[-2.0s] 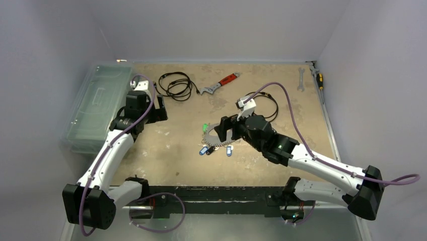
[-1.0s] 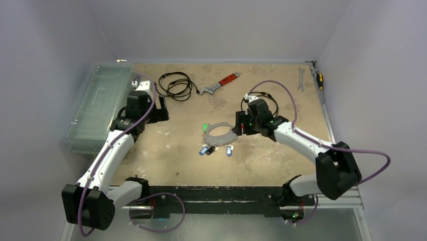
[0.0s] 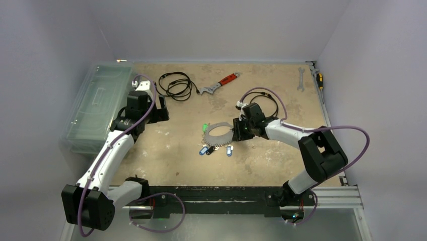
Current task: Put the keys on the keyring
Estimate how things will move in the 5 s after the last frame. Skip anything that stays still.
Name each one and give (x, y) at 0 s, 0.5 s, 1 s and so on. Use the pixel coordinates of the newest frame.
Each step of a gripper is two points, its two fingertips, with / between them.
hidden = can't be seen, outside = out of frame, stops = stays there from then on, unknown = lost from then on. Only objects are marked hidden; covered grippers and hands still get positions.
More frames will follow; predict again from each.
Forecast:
large flat metal keyring plate: (221, 134) (221, 134) (220, 134) (220, 135) (218, 137) (215, 139) (213, 140) (214, 147) (222, 154) stops
key with green tag: (206, 127) (206, 127) (206, 127) (206, 127) (206, 127) (206, 126) (206, 130) (203, 144) (199, 158) stops
key with blue tag: (204, 150) (203, 150) (203, 150) (202, 151) (200, 151) (197, 150) (195, 149) (196, 155) (206, 174) stops
key with blue and white tag: (229, 151) (229, 151) (229, 151) (229, 152) (224, 154) (216, 155) (208, 154) (203, 157) hidden hidden hidden
key with black tag: (211, 150) (211, 150) (210, 150) (209, 151) (204, 151) (198, 151) (201, 149) (228, 151) (225, 176) stops
robot's left gripper: (148, 115)/(167, 113) (148, 115)/(167, 113) (148, 115)/(167, 113) (148, 115)/(167, 113) (148, 115)/(167, 113) (149, 115)/(168, 112) (157, 109)/(175, 110) (174, 107)/(186, 112) (191, 112)/(196, 124) (186, 112)/(194, 119) (184, 114)/(192, 119)
robot's right gripper: (233, 139)/(238, 138) (234, 139)/(237, 138) (235, 139)/(237, 139) (236, 140)/(236, 140) (232, 145)/(232, 145) (225, 146)/(225, 146) (220, 143)/(220, 143) (217, 138)/(217, 138) (216, 135)/(216, 135) (220, 114)/(225, 113) (240, 139)/(251, 142)

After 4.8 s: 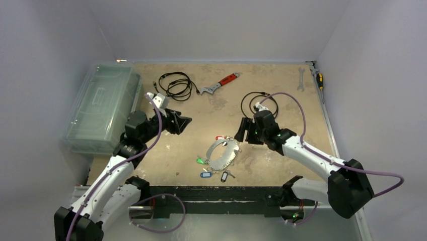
robot's left gripper: (182, 113)/(191, 118) (187, 119)/(195, 124) stops
robot's right gripper: (235, 136)/(248, 138) (238, 140)/(247, 141) (239, 141)/(245, 141) (235, 140)/(240, 139) (230, 139)/(233, 139) (228, 137)/(228, 137) (234, 141)/(235, 141) (236, 137)/(236, 137) (233, 146)/(246, 150) (238, 153)/(242, 160) (237, 153)/(238, 159)

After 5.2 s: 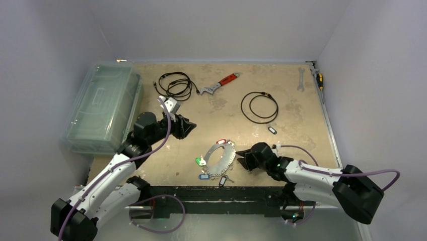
large flat metal keyring plate: (220, 158) (220, 158) (220, 158) (221, 158) (225, 155) (227, 145) (223, 138) (215, 141) (213, 147) stops
key with green tag: (200, 161) (200, 161) (200, 161) (200, 161) (201, 162) (211, 161) (219, 155) (217, 155) (217, 159) stops
key with blue tag: (204, 176) (204, 176) (204, 176) (204, 176) (205, 176) (217, 170) (225, 158) (224, 154) (224, 157) stops
key with black tag: (223, 180) (223, 180) (223, 180) (224, 180) (225, 177) (231, 165) (232, 153) (226, 153) (228, 155) hidden hidden
key with red tag: (222, 141) (222, 141) (222, 141) (223, 141) (225, 143) (225, 135) (216, 130) (208, 132) hidden hidden hidden
robot's left gripper: (190, 120)/(196, 124) (190, 120)/(196, 125) (191, 120)/(196, 125) (191, 121)/(196, 125) (191, 121)/(196, 125) (191, 121)/(196, 125) (191, 121)/(196, 125) (191, 118)/(201, 129) (201, 123)/(206, 142) (212, 129)/(213, 146) (217, 134)/(217, 144)
robot's right gripper: (237, 153)/(238, 158) (238, 151)/(239, 155) (238, 151)/(238, 154) (240, 152)/(240, 152) (243, 146)/(243, 146) (240, 132)/(240, 132) (226, 126)/(226, 126) (216, 128)/(216, 128) (215, 135)/(215, 135) stops

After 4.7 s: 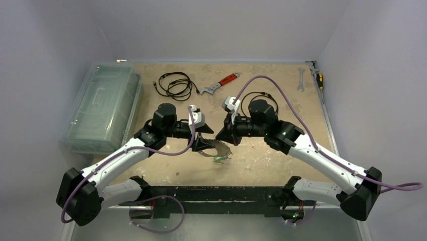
large flat metal keyring plate: (214, 148) (213, 148) (213, 148) (214, 149) (217, 152) (218, 156) (218, 158) (218, 160) (218, 159) (217, 156) (217, 150)
key with green tag: (219, 159) (219, 159) (219, 159) (221, 159) (224, 165) (226, 171) (226, 170) (226, 172) (225, 172) (215, 163) (213, 156)
key with blue tag: (225, 158) (225, 158) (225, 158) (227, 159) (232, 165) (238, 168) (236, 170) (235, 171) (235, 173) (225, 166) (223, 159)
robot's left gripper: (215, 133)/(215, 146) (218, 136)/(218, 142) (218, 136)/(218, 142) (218, 139)/(218, 140) (218, 139)/(218, 140) (218, 144)/(217, 145) (217, 146)/(217, 147) (217, 146)/(217, 147) (217, 146)/(217, 148) (217, 143)/(216, 147) (215, 138)/(215, 146)
robot's right gripper: (216, 137)/(216, 137) (215, 137)/(216, 137) (215, 136)/(215, 136) (215, 137)/(216, 134) (218, 134)/(221, 124) (218, 147)/(218, 140) (216, 148)/(216, 143) (215, 149)/(214, 144) (214, 148)/(213, 146) (213, 145)/(213, 145) (213, 142)/(214, 142)

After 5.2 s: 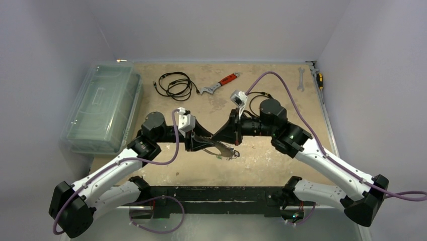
large flat metal keyring plate: (218, 148) (209, 150) (213, 142) (209, 148) (209, 147) (209, 148) (210, 147) (211, 145) (211, 146) (211, 148) (210, 149)
key with green tag: (220, 157) (208, 162) (216, 147) (206, 162) (210, 162) (217, 157) (217, 157) (217, 156) (216, 158) (215, 163) (217, 167)
key with blue tag: (229, 158) (217, 156) (225, 144) (217, 168) (221, 163) (226, 153) (223, 156) (223, 156) (224, 158) (224, 161) (225, 162)
robot's left gripper: (215, 136)/(215, 144) (211, 128)/(213, 142) (211, 130)/(212, 142) (211, 134)/(212, 140) (211, 138)/(211, 141) (212, 139)/(212, 141) (213, 137)/(213, 138) (212, 133)/(212, 134) (214, 131)/(215, 132) (215, 134)/(215, 135) (215, 134)/(215, 135)
robot's right gripper: (212, 137)/(212, 137) (210, 135)/(210, 135) (210, 133)/(210, 133) (208, 137)/(208, 137) (209, 136)/(209, 136) (208, 135)/(209, 134) (212, 132)/(215, 128) (217, 132)/(221, 127) (215, 147)/(219, 135) (217, 138)/(221, 126) (214, 140)/(216, 133)

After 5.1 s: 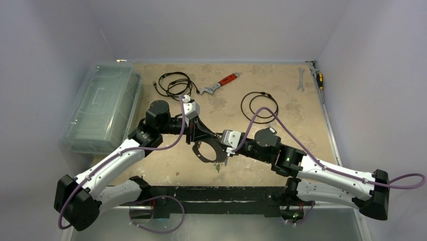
large flat metal keyring plate: (209, 150) (210, 150) (210, 152) (209, 155) (209, 156) (210, 154) (210, 156) (214, 158) (212, 160) stops
key with green tag: (218, 168) (212, 168) (212, 170) (212, 173) (214, 172) (214, 169) (216, 174) (223, 178) (221, 182) stops
key with blue tag: (225, 162) (225, 167) (225, 169) (222, 171) (219, 172) (221, 171) (224, 172) (231, 176) (228, 180) stops
robot's left gripper: (215, 135)/(215, 136) (215, 135)/(215, 136) (215, 137)/(215, 138) (214, 140)/(214, 141) (213, 140)/(212, 144) (212, 142)/(212, 147) (212, 143)/(212, 144) stops
robot's right gripper: (214, 139)/(216, 134) (216, 136)/(216, 135) (216, 138)/(216, 137) (214, 141)/(214, 141) (212, 143)/(212, 143) (209, 145)/(209, 145) (209, 140)/(209, 140) (206, 140)/(211, 123) (218, 138)/(223, 117) (219, 146)/(219, 133) (217, 143)/(217, 138)

